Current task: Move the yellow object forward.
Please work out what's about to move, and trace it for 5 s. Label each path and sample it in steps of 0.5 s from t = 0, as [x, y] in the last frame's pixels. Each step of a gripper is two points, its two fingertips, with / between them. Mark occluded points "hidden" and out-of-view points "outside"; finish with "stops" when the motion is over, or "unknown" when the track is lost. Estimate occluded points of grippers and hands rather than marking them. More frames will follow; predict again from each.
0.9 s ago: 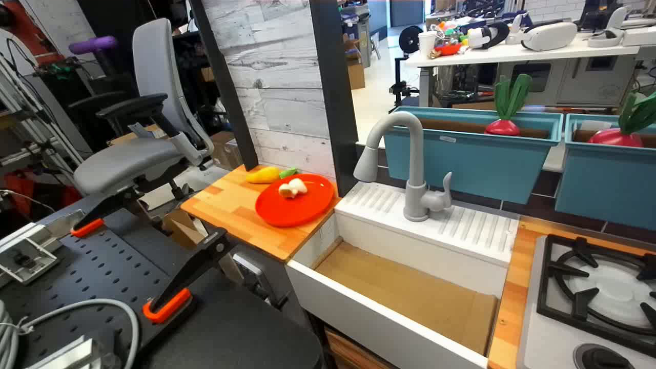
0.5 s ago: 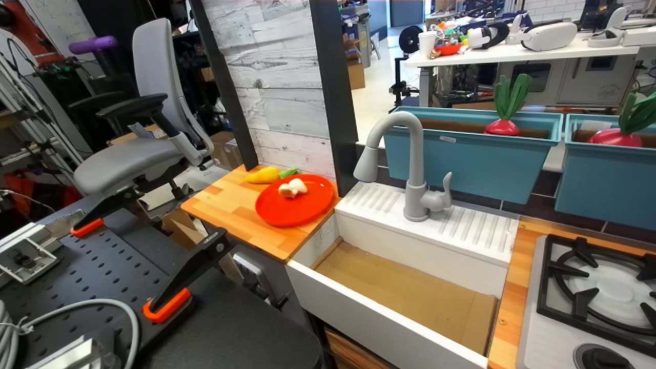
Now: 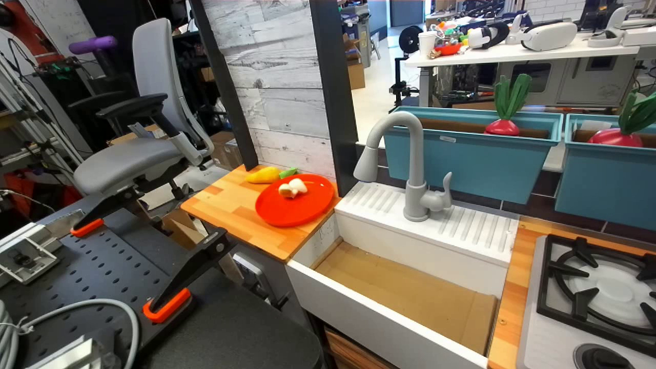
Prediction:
yellow toy carrot: [271, 175] [271, 175] [271, 175] [271, 175] [271, 175] [271, 175] [271, 175] [271, 175] [267, 173] [263, 170] [255, 178]
gripper: outside outside outside [164, 90]/[159, 70] [205, 139]/[200, 118] [232, 167]/[227, 146] [249, 172]/[246, 151] [263, 180]/[259, 160] [258, 182]/[256, 175] [254, 173]/[253, 172] [231, 163]/[231, 162]

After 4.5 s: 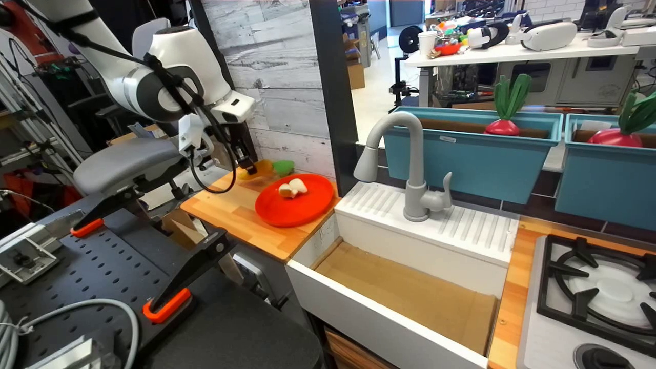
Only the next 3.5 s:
yellow toy carrot: [262, 170] [254, 179] [246, 188] [238, 196] [235, 199] stops
gripper: [253, 173]/[253, 171] [230, 163]/[229, 162] [228, 182]/[227, 180] [226, 201]/[225, 200] [215, 215]/[214, 214] [220, 207]/[219, 205] [222, 208]/[215, 198] [226, 190]/[214, 175]

